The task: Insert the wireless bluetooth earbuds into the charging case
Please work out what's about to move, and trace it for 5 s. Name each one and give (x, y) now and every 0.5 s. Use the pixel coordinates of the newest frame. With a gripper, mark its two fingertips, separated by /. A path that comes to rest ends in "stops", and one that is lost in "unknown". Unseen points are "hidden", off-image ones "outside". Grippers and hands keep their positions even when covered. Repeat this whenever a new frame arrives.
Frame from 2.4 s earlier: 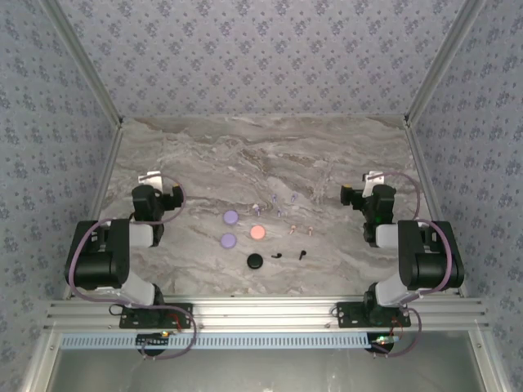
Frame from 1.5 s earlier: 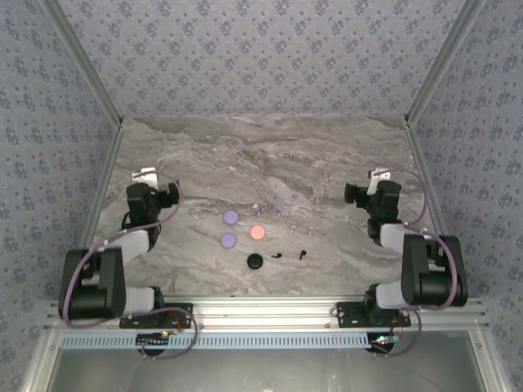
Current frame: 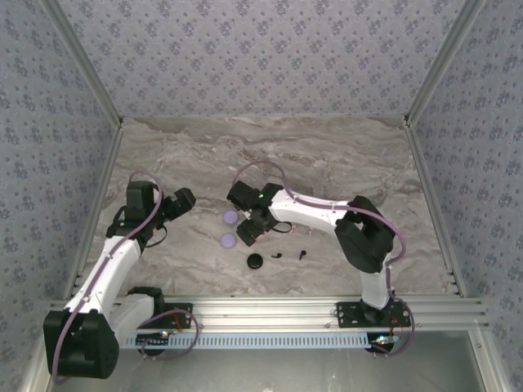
pink charging case: (257, 232) (257, 232) (257, 232) hidden (270, 201) (269, 197) (269, 195) hidden hidden (261, 182) (261, 181)
robot's left gripper: (167, 210)/(190, 196) (167, 211)/(189, 197) (167, 211)/(189, 197) (168, 208)/(190, 195) (192, 197)/(209, 187) (236, 191)/(247, 190) (257, 192)/(265, 191) (265, 195)/(270, 195) (267, 195)/(269, 195) (258, 186)/(260, 187) (258, 183)/(259, 186)
robot's right gripper: (250, 236)/(270, 220) (253, 240)/(268, 228) (252, 240)/(266, 229) (255, 237)/(266, 228) (266, 209)/(275, 198) (267, 198)/(274, 184) (266, 200)/(273, 185) (265, 200)/(272, 185) (264, 204)/(273, 183) (275, 196)/(291, 170) (274, 191)/(290, 168)

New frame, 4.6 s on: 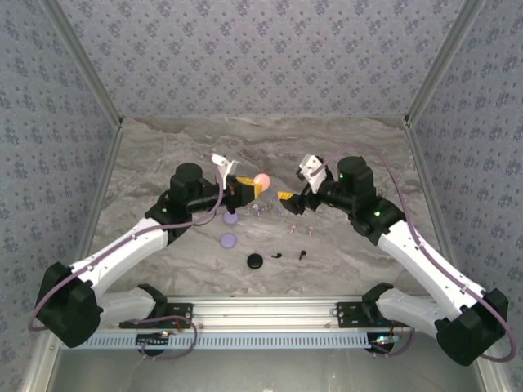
pink charging case: (261, 182) (261, 181) (261, 182) (261, 181) (261, 184) (261, 187) (262, 187) (261, 189) (262, 189) (258, 195) (253, 197)
robot's left gripper: (258, 185)/(260, 187) (258, 184)/(260, 187) (257, 184)/(259, 188) (258, 187)/(259, 190) (258, 190)/(260, 193) (258, 190)/(260, 193) (258, 190)/(260, 194) (258, 192)/(260, 195) (259, 194)/(260, 198) (255, 197)/(257, 201) (250, 204)/(251, 207)
robot's right gripper: (279, 193)/(296, 168) (271, 191)/(286, 168) (266, 185)/(279, 162) (265, 179)/(279, 156) (269, 180)/(283, 155) (264, 193)/(275, 168) (267, 186)/(279, 162) (268, 184)/(280, 160) (266, 180)/(278, 156) (287, 164)/(306, 148) (293, 210)/(311, 210)

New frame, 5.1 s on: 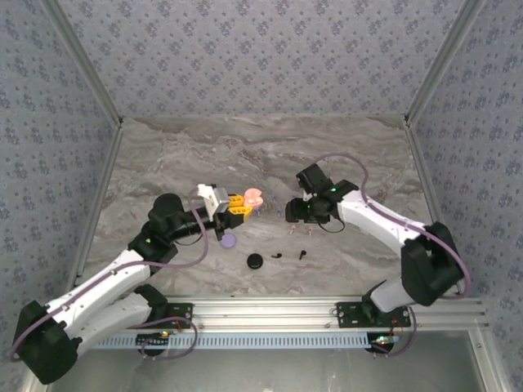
pink charging case: (253, 198) (253, 199) (253, 199) (253, 200) (255, 200) (261, 198) (266, 197) stops
robot's left gripper: (249, 203)/(251, 207) (250, 203)/(251, 207) (250, 205)/(251, 208) (250, 205)/(252, 209) (251, 203)/(252, 207) (264, 205)/(265, 208) (267, 200)/(268, 204) stops
robot's right gripper: (291, 216)/(309, 217) (287, 224)/(299, 225) (288, 227)/(297, 228) (290, 227)/(295, 227) (295, 196)/(300, 195) (287, 180)/(292, 177) (271, 188)/(275, 184) (268, 189)/(272, 186) stops

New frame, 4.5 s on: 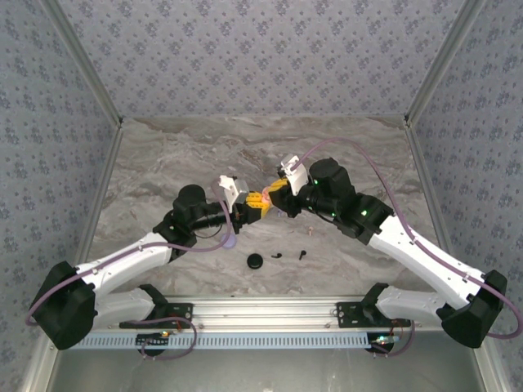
robot's right gripper: (269, 191)/(273, 187) (269, 192)/(272, 188) (269, 194)/(273, 190) (266, 196)/(272, 190) (288, 169)/(304, 163) (311, 212)/(324, 215) (309, 228)/(320, 229) (305, 228)/(315, 229) (307, 229)/(314, 230) (309, 212)/(315, 213) (305, 182)/(311, 183)

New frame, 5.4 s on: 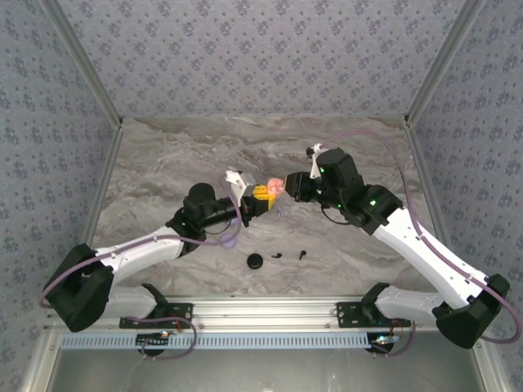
pink charging case: (275, 188) (275, 187) (275, 187) (274, 186) (274, 185) hidden hidden hidden hidden hidden (235, 173)
robot's left gripper: (272, 193)/(274, 195) (272, 192)/(274, 195) (273, 192)/(274, 195) (272, 191)/(274, 194) (273, 189)/(275, 192) (272, 186)/(273, 189) (273, 186)/(274, 189) (274, 188)/(276, 191) (275, 189)/(276, 192) (246, 177)/(248, 178) (235, 179)/(237, 178)
robot's right gripper: (287, 181)/(293, 181) (280, 181)/(286, 182) (279, 181)/(285, 181) (276, 182)/(284, 181) (275, 171)/(290, 170) (268, 173)/(286, 170) (258, 179)/(273, 176) (263, 182)/(278, 177) (267, 183)/(284, 177) (306, 166)/(333, 166) (310, 174)/(336, 177)

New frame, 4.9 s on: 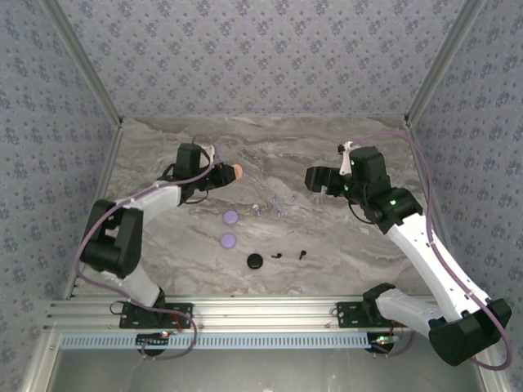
pink charging case: (235, 171) (234, 177) (233, 183) (231, 189) (231, 189) (231, 189) (231, 189) hidden hidden hidden (231, 189)
robot's left gripper: (234, 174)/(236, 174) (235, 187)/(237, 186) (229, 191)/(234, 187) (215, 186)/(224, 181) (181, 174)/(200, 169) (155, 187)/(178, 178) (151, 193)/(175, 183) (151, 195)/(175, 185) (151, 196)/(175, 185) (159, 205)/(181, 194) (190, 216)/(202, 203)
robot's right gripper: (310, 174)/(337, 176) (309, 177)/(336, 179) (311, 180)/(340, 182) (317, 178)/(342, 181) (272, 193)/(300, 187) (226, 222)/(247, 203) (232, 230)/(242, 209) (233, 230)/(239, 211) (233, 225)/(237, 211) (230, 223)/(233, 213) (229, 220)/(232, 210)

